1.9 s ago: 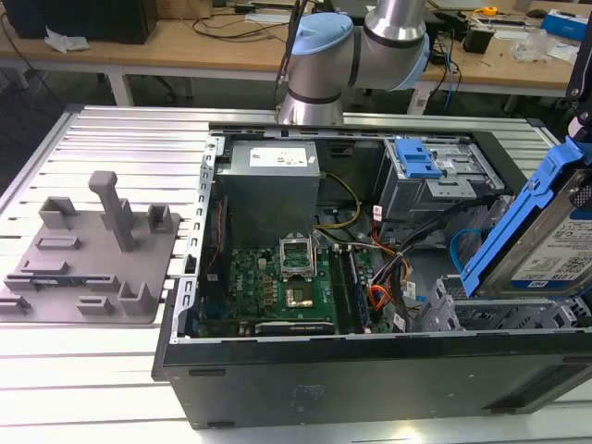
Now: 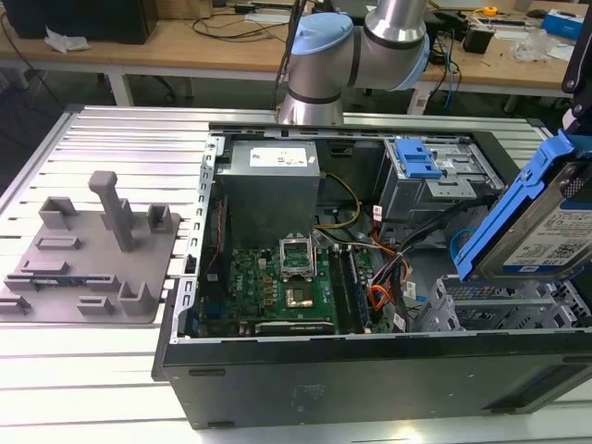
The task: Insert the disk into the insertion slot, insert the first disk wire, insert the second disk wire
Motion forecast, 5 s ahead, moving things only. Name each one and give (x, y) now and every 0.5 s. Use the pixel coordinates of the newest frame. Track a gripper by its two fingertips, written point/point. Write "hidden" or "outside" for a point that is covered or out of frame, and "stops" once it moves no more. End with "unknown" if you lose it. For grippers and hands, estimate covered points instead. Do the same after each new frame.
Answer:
hard disk in blue caddy: (557, 213) (559, 213) (559, 213) (559, 214) (557, 213) (556, 212) (555, 211) (553, 210) (550, 214) (547, 218) (545, 221)
gripper: (556, 164)/(575, 191) (558, 165)/(578, 191) (557, 165)/(577, 191) (557, 165)/(577, 192) (556, 165)/(577, 192) (555, 164)/(575, 191) (554, 162)/(574, 189) (549, 162)/(568, 188) (547, 166)/(565, 192) (543, 172)/(561, 197) (540, 177)/(557, 202)

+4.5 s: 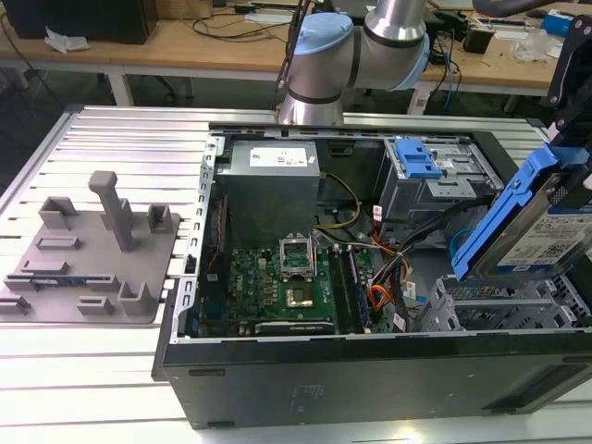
hard disk in blue caddy: (547, 218) (545, 221) (542, 225) (540, 228) (538, 231) (536, 233) (535, 236) (534, 238) (532, 241) stops
gripper: (543, 172)/(561, 197) (540, 177)/(557, 202) (538, 180)/(555, 206) (536, 183)/(552, 209) (533, 186)/(550, 212) (532, 189)/(548, 214) (531, 191)/(548, 216) (529, 195)/(545, 220) (528, 197)/(543, 222) (525, 201)/(540, 226) (522, 202)/(537, 227)

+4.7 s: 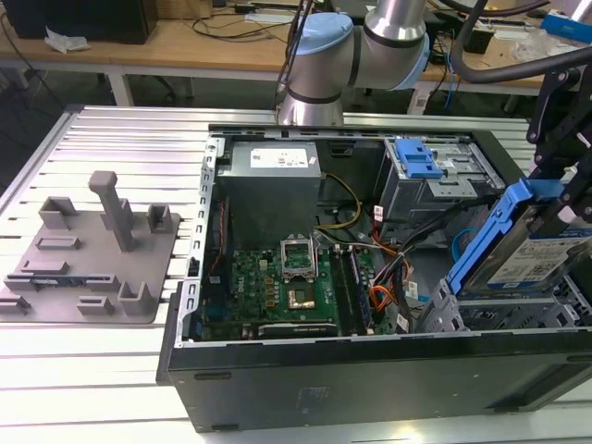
hard disk in blue caddy: (530, 244) (529, 245) (529, 246) (529, 247) (526, 252) (521, 257) (516, 263) (511, 270) (502, 283) (493, 297) (488, 305)
gripper: (524, 202)/(539, 227) (520, 202)/(535, 227) (516, 201)/(531, 226) (518, 204)/(532, 229) (517, 209)/(531, 235) (514, 216)/(527, 241) (510, 223)/(523, 248) (505, 230)/(518, 255) (499, 239)/(511, 263) (493, 238)/(511, 275) (492, 234)/(513, 278)

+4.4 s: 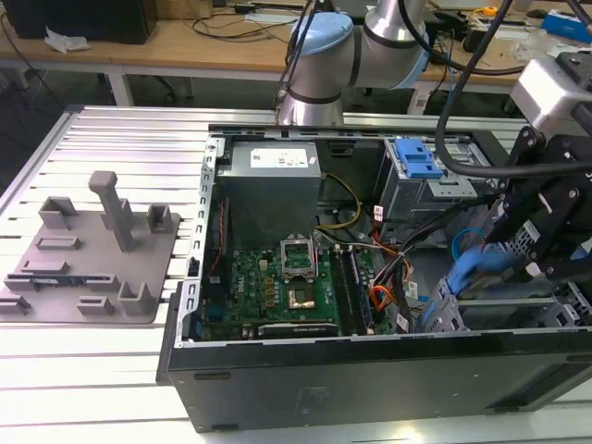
hard disk in blue caddy: (494, 295) (489, 303) (485, 311) (482, 316) stops
gripper: (494, 241)/(509, 272) (492, 234)/(513, 278) (492, 234)/(513, 278) (492, 234)/(513, 278) (492, 234)/(513, 278) (495, 235)/(517, 279) (510, 236)/(533, 279) (519, 244)/(545, 286) (529, 262)/(562, 303) (531, 267)/(562, 308) (524, 262)/(551, 300)

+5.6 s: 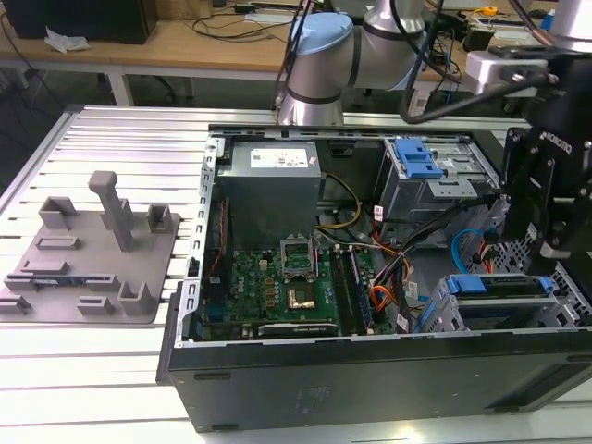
gripper: (510, 237)/(533, 268) (509, 234)/(534, 263) (507, 230)/(524, 248) (507, 222)/(521, 236) (508, 217)/(522, 230) (501, 208)/(514, 219) (500, 211)/(512, 223) (498, 216)/(509, 227) (499, 222)/(510, 233) stops

